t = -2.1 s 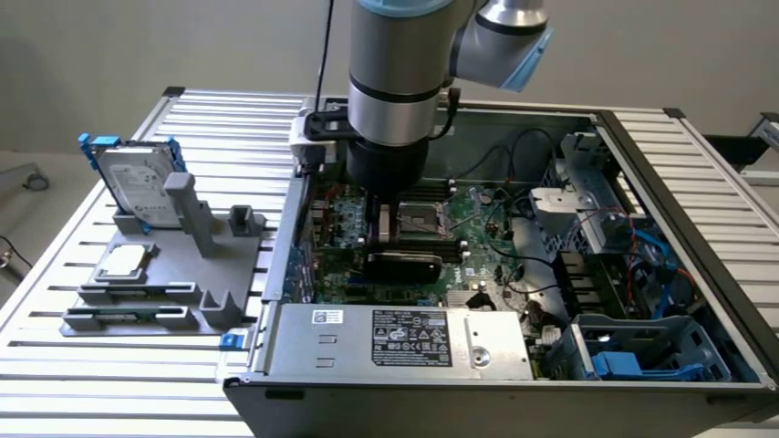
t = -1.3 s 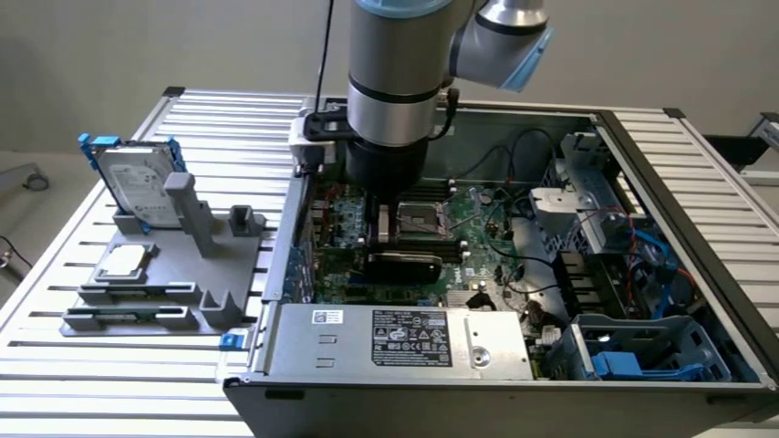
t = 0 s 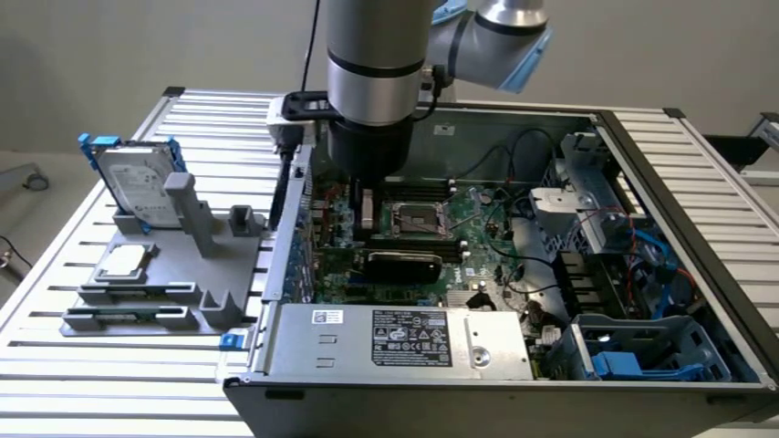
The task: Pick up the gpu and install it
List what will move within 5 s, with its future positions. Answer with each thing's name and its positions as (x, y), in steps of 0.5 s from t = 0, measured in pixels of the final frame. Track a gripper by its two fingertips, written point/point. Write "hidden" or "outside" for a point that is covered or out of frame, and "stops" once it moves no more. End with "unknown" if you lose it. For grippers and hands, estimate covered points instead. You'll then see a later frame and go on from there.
gripper: (363, 236)/(363, 236) (351, 237)/(351, 237) (345, 238)/(345, 239) (336, 239)/(336, 240) (332, 237)/(332, 237) (328, 235)/(328, 235) (327, 233)/(327, 233) stops

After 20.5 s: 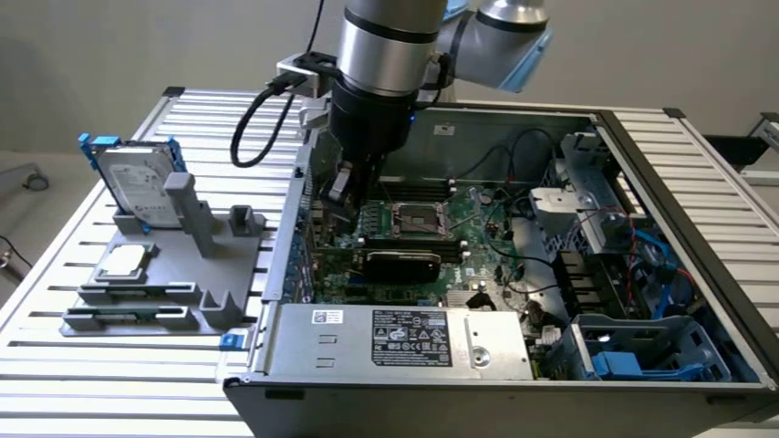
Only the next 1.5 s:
gripper: (345, 228)/(345, 229) (360, 228)/(360, 229) (369, 227)/(369, 228) (369, 227)/(369, 228)

